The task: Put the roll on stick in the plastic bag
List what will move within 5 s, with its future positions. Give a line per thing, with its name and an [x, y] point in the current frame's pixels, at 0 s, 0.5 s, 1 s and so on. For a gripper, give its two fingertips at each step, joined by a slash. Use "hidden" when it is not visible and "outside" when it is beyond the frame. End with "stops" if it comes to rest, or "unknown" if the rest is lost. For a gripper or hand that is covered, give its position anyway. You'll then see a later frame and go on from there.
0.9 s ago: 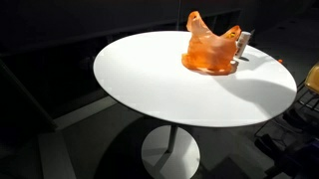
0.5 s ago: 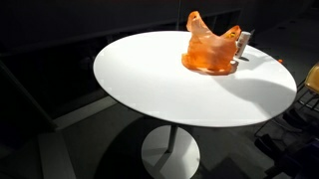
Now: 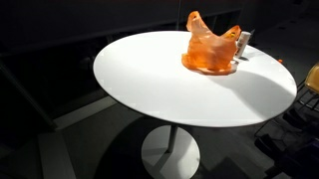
white roll-on stick: [242, 45] [242, 45] [242, 45] [242, 45] [242, 45] [244, 34] [246, 24] [236, 10] [224, 8] [229, 16] [236, 24]
black robot gripper: outside [268, 10]/[280, 9] [253, 23]/[266, 21] [245, 28]/[258, 28] [242, 36]/[251, 33] [244, 25]/[252, 23] [247, 13]/[253, 12] outside outside [231, 2]/[237, 2] [237, 13]/[243, 12]

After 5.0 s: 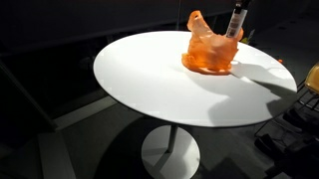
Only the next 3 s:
white roll-on stick: [236, 24] [239, 33] [236, 37] [234, 42] [233, 46] [232, 49] [233, 49]
black robot gripper: [237, 13]/[243, 12] [240, 24]/[246, 22] [236, 28]/[243, 27] [235, 34]/[241, 32] [236, 37]/[243, 35] [238, 36]/[248, 34] [241, 21]/[256, 21]

